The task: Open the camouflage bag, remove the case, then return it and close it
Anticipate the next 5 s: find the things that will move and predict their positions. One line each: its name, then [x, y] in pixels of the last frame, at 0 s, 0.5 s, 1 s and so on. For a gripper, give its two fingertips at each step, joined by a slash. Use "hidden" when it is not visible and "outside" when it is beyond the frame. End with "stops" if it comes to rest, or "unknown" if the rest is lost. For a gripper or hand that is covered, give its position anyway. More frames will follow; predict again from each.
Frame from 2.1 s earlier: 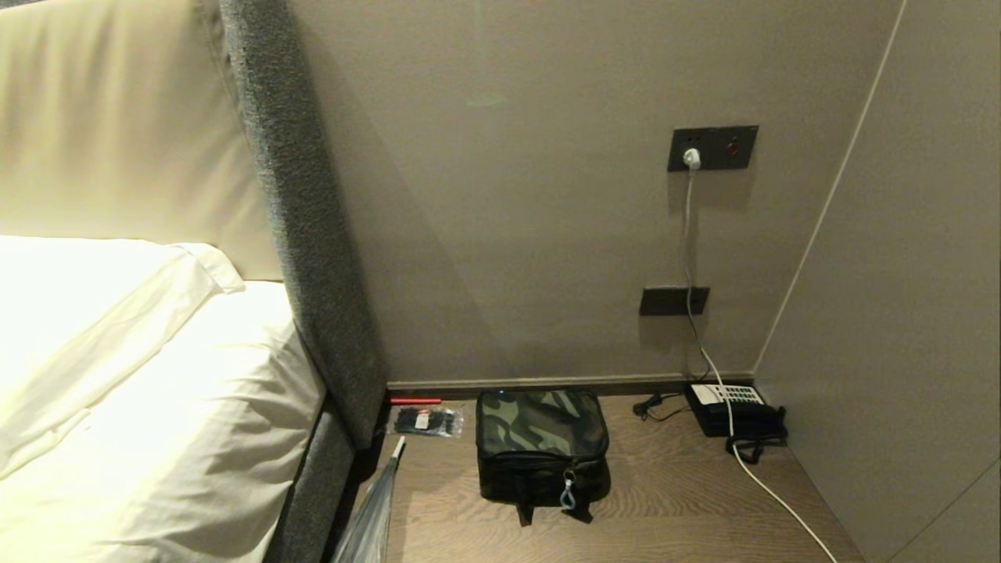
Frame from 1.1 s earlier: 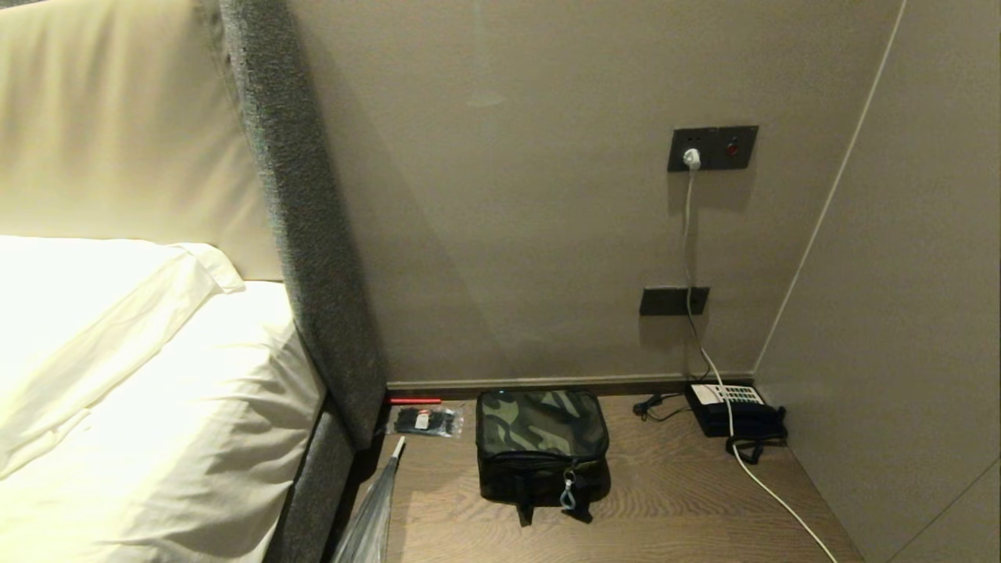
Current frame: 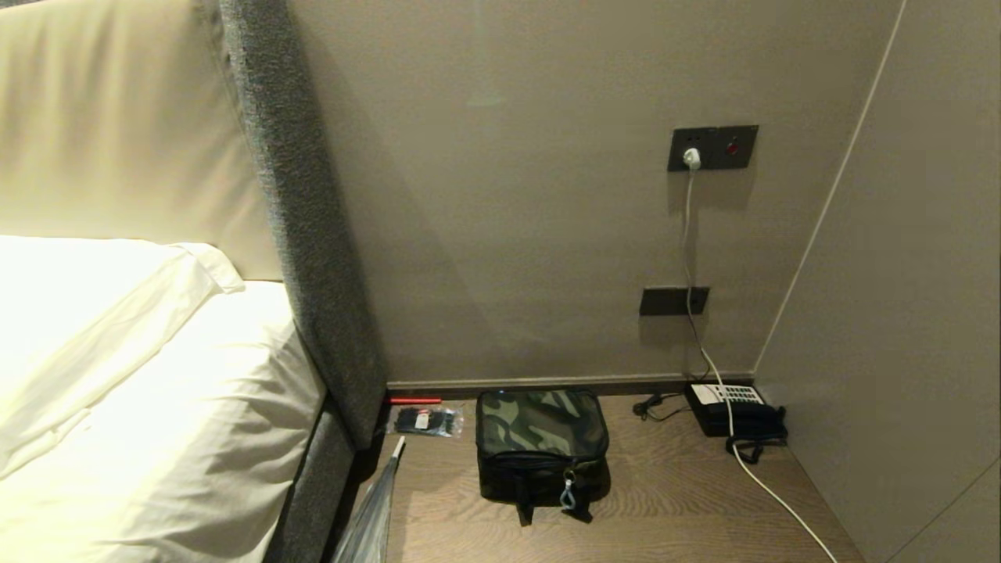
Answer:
camouflage bag: [541, 447] [541, 425] [542, 402] [543, 378] [544, 355] [546, 333] [549, 308] [551, 286] [555, 261] stops

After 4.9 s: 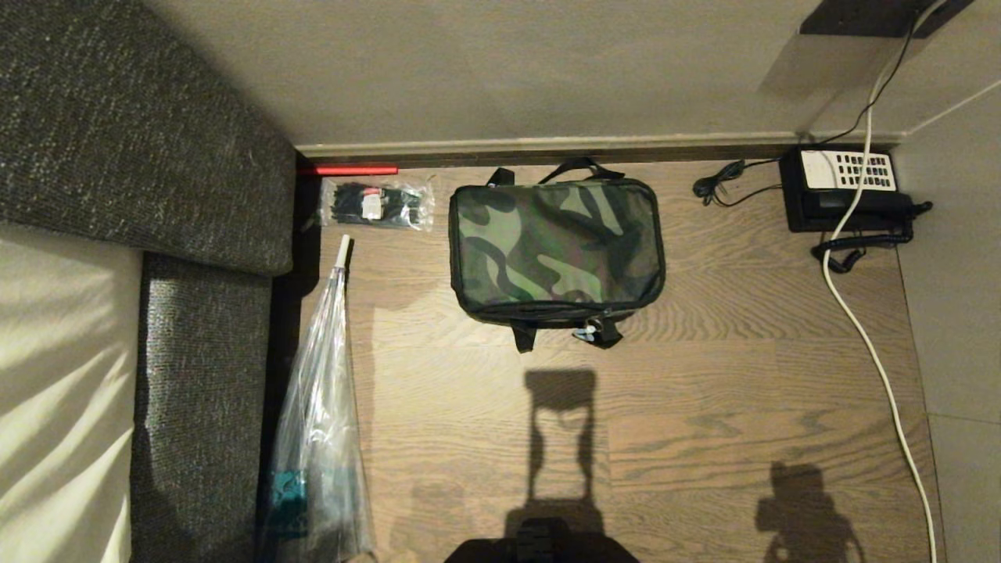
robot's right gripper: outside outside [767, 422]/[769, 421] [627, 386]/[643, 383] [573, 351]/[614, 340] [572, 345]/[621, 335] [562, 334]/[613, 328] [554, 324]/[606, 318] [552, 330]/[603, 323] [562, 329]/[594, 325] [578, 324]/[580, 324]

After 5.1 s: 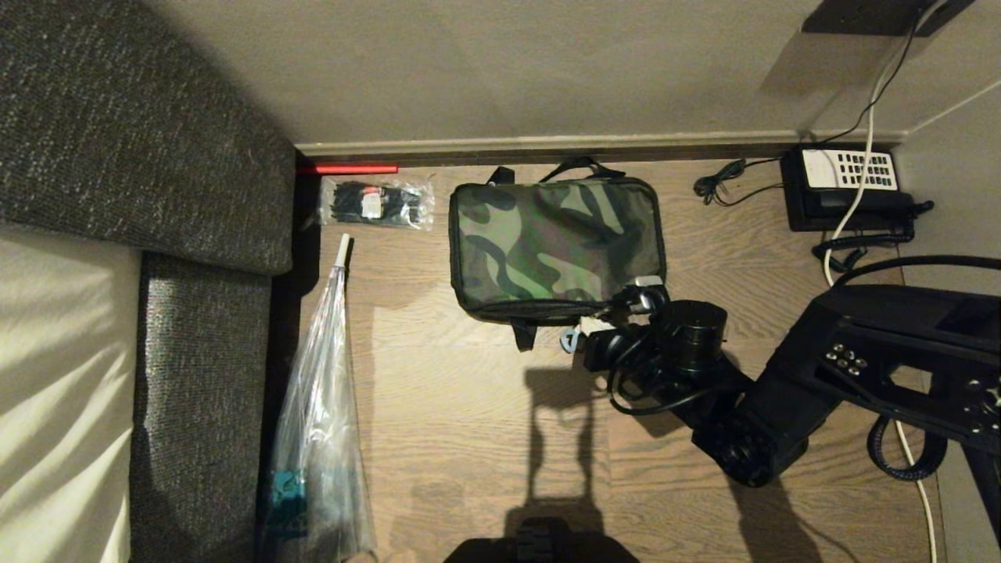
robot's right gripper: [579, 325]/[580, 325] [594, 336]/[595, 335] [641, 333]/[643, 333] [683, 315]/[685, 315] [708, 311]/[709, 311] [706, 310]/[708, 310] [699, 287]/[700, 287] [687, 273]/[688, 273] [686, 261]/[687, 260] [685, 244]/[686, 243] [680, 234]/[682, 234]

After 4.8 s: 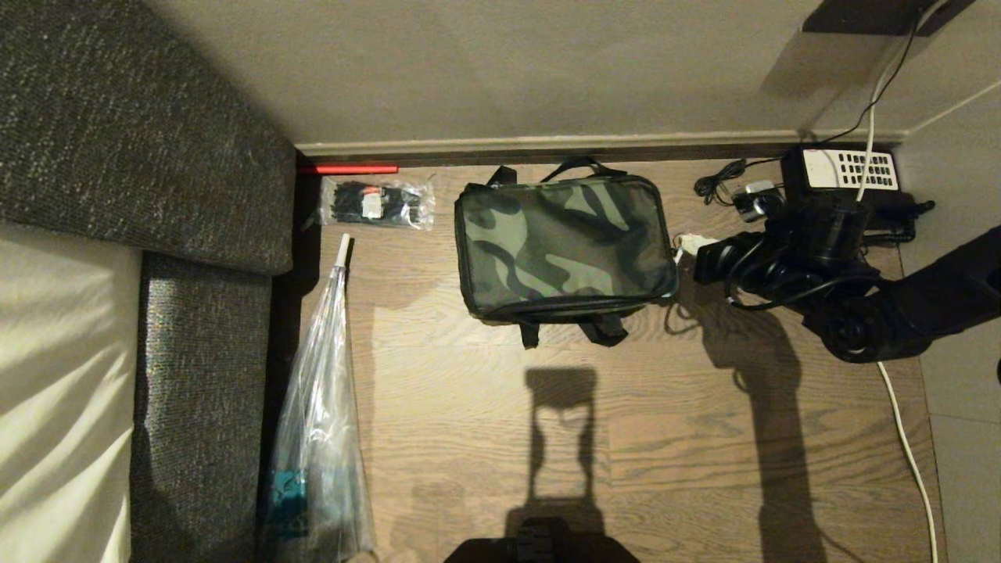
robot's right gripper: [682, 239]/[684, 239] [678, 227]/[680, 227] [675, 215]/[676, 215] [672, 196]/[673, 196] [664, 179]/[666, 179] [664, 161]/[665, 161] [647, 160]/[668, 163] [650, 196]/[685, 201] [662, 196]/[702, 201] [636, 223]/[674, 240] [611, 243]/[651, 256]

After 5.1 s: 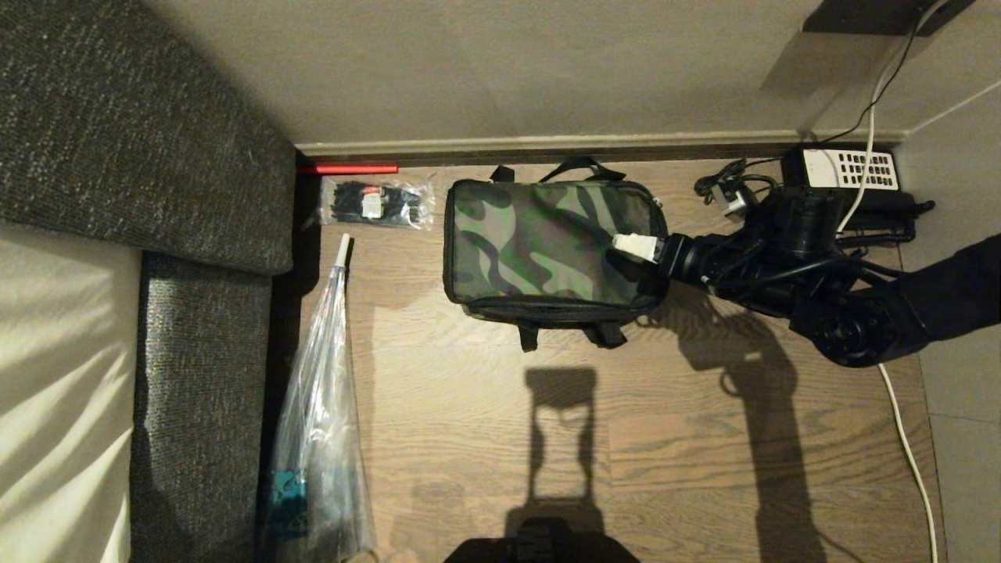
camouflage bag: [557, 253] [558, 253] [557, 257] [552, 257] [552, 252] [552, 247] [551, 243] [552, 244] [554, 241] [555, 237] [557, 231]
robot's right gripper: [610, 244]/[650, 257] [618, 265]/[661, 268] [611, 274]/[653, 280] [599, 272]/[640, 282] [614, 267]/[633, 273] [626, 252]/[628, 253] [627, 235]/[629, 235] [618, 219]/[639, 229] [617, 171]/[644, 197] [620, 136]/[648, 170] [626, 112]/[653, 149]

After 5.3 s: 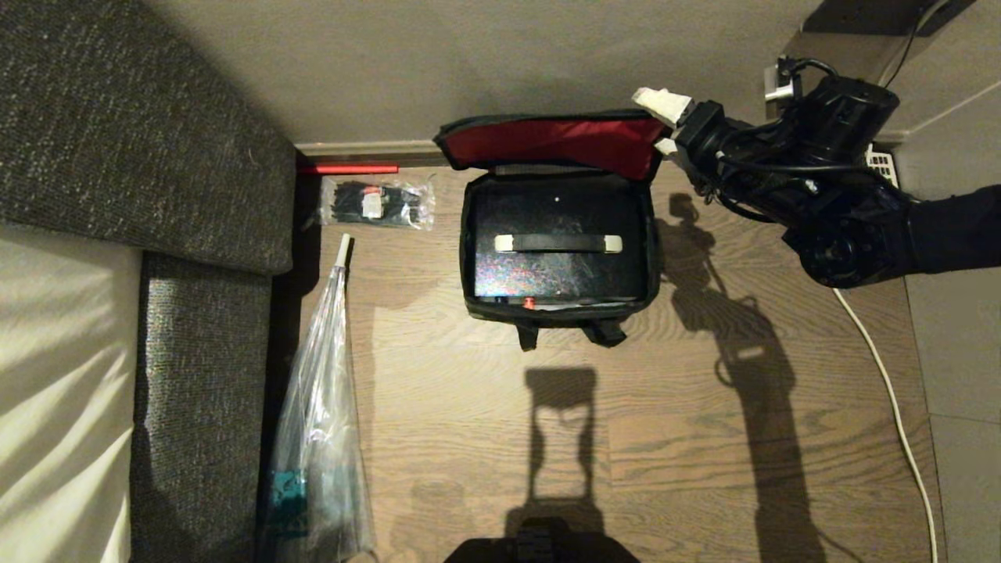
camouflage bag: [557, 224] [555, 218] [557, 203] stops
robot's right gripper: [629, 96]/[653, 137] [625, 84]/[648, 124] [623, 75]/[645, 112] [622, 79]/[645, 112] [623, 112]/[646, 147] [646, 205]/[672, 237] [729, 279]/[732, 293] [814, 424]/[814, 424] outside outside outside

